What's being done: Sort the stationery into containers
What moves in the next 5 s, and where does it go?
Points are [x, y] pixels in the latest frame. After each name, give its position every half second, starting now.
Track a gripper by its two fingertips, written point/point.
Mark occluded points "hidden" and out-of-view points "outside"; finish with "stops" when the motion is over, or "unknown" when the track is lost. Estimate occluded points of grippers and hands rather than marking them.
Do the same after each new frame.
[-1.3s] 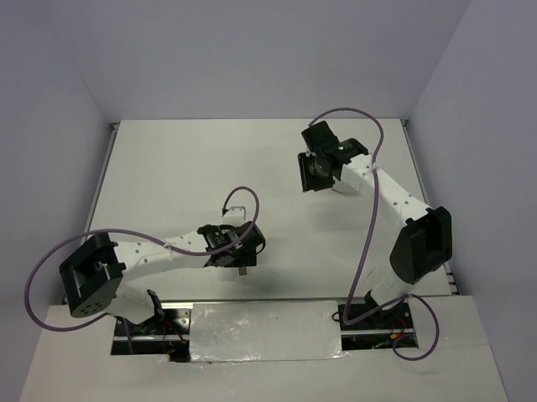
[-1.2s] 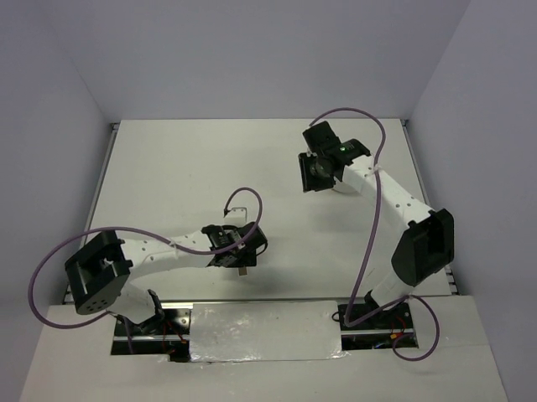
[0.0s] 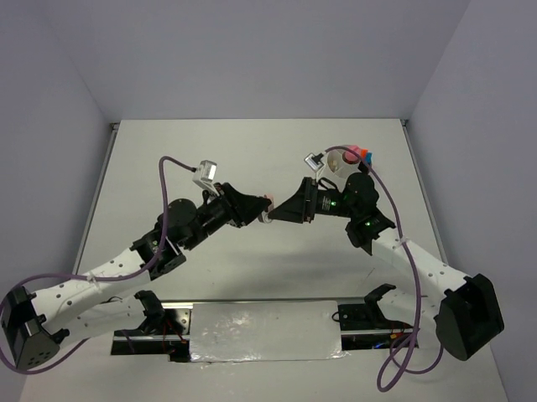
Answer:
pink and white mini stapler: [267, 209] [276, 209] [283, 220] [286, 220] [287, 213] [287, 207] [336, 172] [355, 172] [354, 171] [350, 171] [347, 175]
robot's left gripper: [264, 198]/[269, 199] [276, 199]/[281, 200] [286, 208]/[288, 213] [290, 211]/[292, 216] [293, 207]/[294, 213] [275, 188]/[292, 195] [222, 175]/[248, 174] [218, 191]/[245, 192] [215, 194]/[242, 199] [216, 197]/[243, 205] [216, 197]/[243, 204]
robot's right gripper: [269, 213]/[270, 213] [276, 215]/[276, 209] [293, 210]/[291, 203] [295, 214]/[292, 208] [295, 211]/[294, 208] [294, 198]/[294, 195] [334, 167]/[339, 167] [369, 169]/[372, 175] [362, 167]/[364, 173] [358, 162]/[360, 169] [355, 156]/[362, 175]

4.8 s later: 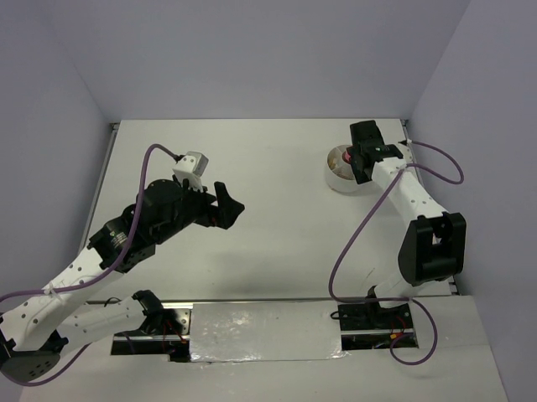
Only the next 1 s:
robot's left gripper: [216, 197]/[243, 205] [189, 171]/[220, 169] [119, 152]/[155, 140]
robot's right gripper: [355, 156]/[361, 175] [366, 131]/[383, 147] [397, 165]/[436, 173]

